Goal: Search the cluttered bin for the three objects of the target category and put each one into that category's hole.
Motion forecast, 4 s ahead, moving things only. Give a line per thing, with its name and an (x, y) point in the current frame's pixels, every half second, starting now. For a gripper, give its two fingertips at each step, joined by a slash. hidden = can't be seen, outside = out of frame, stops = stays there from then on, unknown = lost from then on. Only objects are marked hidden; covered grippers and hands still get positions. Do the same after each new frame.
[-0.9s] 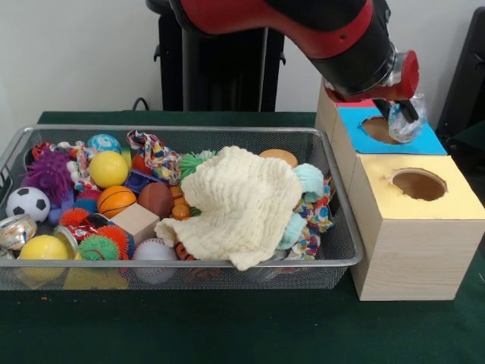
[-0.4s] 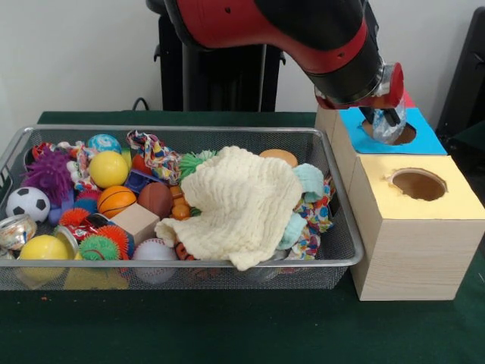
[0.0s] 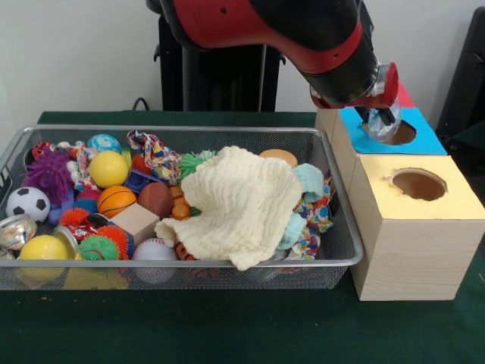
crushed clear plastic bottle: (384, 119) (378, 117) (377, 115) (378, 108) (381, 108) (385, 111) (383, 129) hidden hidden
gripper: (377, 124)/(371, 124) (371, 122)/(365, 122) (370, 121)/(364, 121) (372, 114)/(366, 114) (375, 115)/(369, 115) (380, 119)/(375, 118) (394, 126)/(369, 124) (397, 130)/(372, 129) (390, 107)/(363, 107)

